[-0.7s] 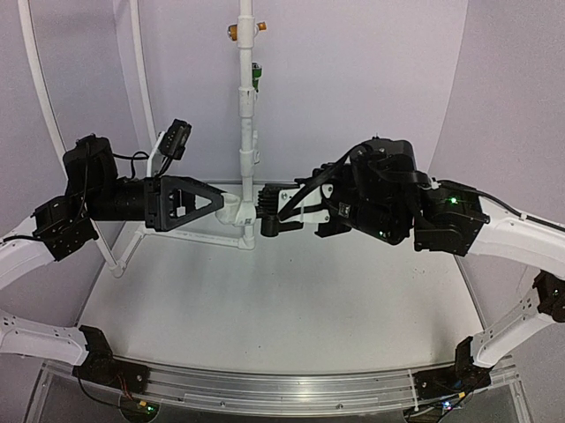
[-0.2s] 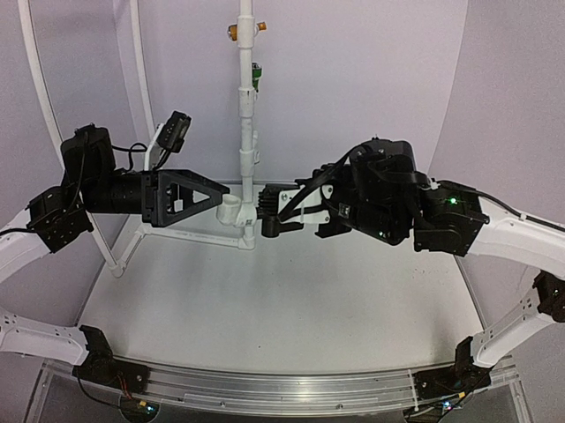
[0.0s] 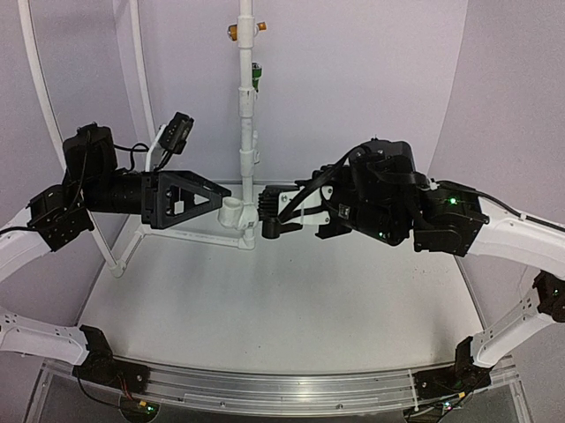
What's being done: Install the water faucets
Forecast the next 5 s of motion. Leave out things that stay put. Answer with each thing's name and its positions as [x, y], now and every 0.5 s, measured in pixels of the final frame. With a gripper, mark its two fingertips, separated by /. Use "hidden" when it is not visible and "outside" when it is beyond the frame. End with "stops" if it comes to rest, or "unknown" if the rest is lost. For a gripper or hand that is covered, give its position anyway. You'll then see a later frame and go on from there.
dark metal faucet with white elbow fitting: [285, 211] [287, 215] [291, 220] [297, 227] [295, 228] [296, 229] [296, 231] [297, 235] [298, 237] stops
robot's left gripper: [232, 196]/[223, 202] [231, 196]/[222, 204] [219, 197]/[227, 215] [242, 221]/[252, 248] [243, 219]/[254, 241] [242, 230]/[247, 244] [234, 223]/[241, 246] [235, 222]/[242, 258] [235, 228]/[237, 263] [235, 230]/[234, 260] [232, 221]/[234, 257]
robot's right gripper: [285, 202]/[285, 197] [284, 206]/[284, 200] [292, 216]/[292, 210] [301, 228]/[301, 223] [296, 232]/[295, 227] [296, 232]/[295, 227] [299, 235]/[298, 229] [301, 242]/[300, 236] stops

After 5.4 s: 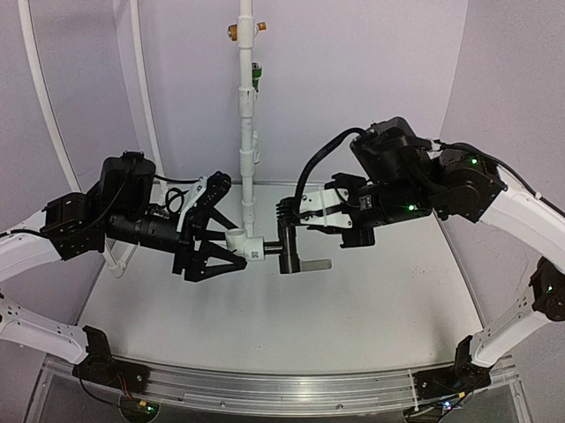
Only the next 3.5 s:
dark metal faucet with white elbow fitting: [300, 237] [298, 241] [296, 241] [299, 243] [328, 242] [351, 225] [345, 233] [338, 245]
robot's left gripper: [243, 237]/[246, 266] [244, 242]/[244, 259] [240, 241]/[240, 259] [228, 212]/[237, 261] [221, 203]/[235, 252] [209, 195]/[238, 225] [179, 212]/[212, 216] [172, 219]/[205, 219]
robot's right gripper: [302, 241]/[301, 235] [300, 246]/[298, 240] [296, 244]/[295, 238] [299, 241]/[298, 235] [329, 250]/[329, 246] [358, 232]/[360, 230] [338, 236]/[340, 235] [332, 255]/[335, 253]

